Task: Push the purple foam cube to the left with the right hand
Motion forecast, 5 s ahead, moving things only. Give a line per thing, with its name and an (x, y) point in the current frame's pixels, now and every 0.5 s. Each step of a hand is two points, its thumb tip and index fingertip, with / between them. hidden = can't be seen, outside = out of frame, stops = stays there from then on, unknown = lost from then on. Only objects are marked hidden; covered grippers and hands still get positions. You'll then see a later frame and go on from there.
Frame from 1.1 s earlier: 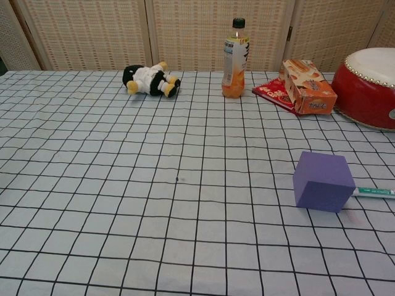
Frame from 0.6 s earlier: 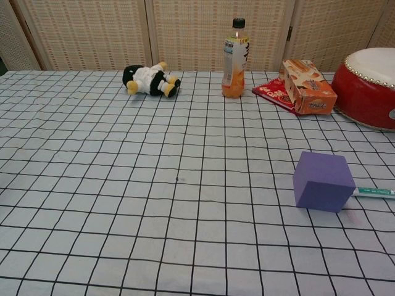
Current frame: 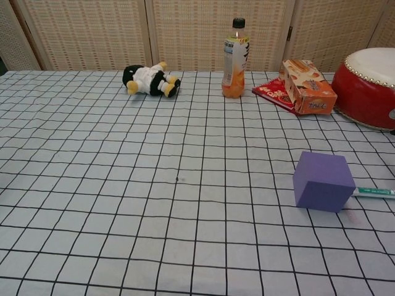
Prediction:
purple foam cube: (323, 181) (323, 181) (323, 181) (323, 181) (323, 181) (315, 181) (296, 181) (251, 184) (207, 187) (163, 194) (146, 202)
green and white marker: (391, 194) (391, 194) (390, 195) (391, 199) (393, 203) (383, 189) (360, 183) (312, 182) (267, 181) (222, 181) (210, 189)
right robot hand: outside (391, 197)/(380, 176) (379, 200)/(375, 187) (377, 204)/(374, 193) (381, 209)/(378, 196) (369, 193)/(368, 181) (336, 187)/(333, 175) (291, 187)/(288, 176) (248, 187)/(246, 177) (206, 188)/(203, 177) (194, 197)/(191, 186)

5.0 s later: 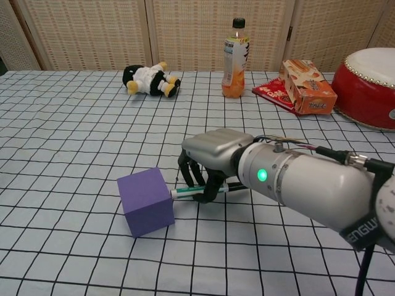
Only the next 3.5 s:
purple foam cube: (146, 202) (133, 202) (98, 203) (72, 203) stops
green and white marker: (210, 189) (201, 196) (160, 195) (159, 185) (222, 165) (311, 185) (324, 189) (323, 187)
right robot hand: (194, 197)/(191, 186) (186, 204)/(183, 193) (147, 204)/(145, 192) (146, 193)/(144, 181) (207, 173)/(204, 161) (302, 192)/(294, 176) (325, 196)/(307, 175) outside

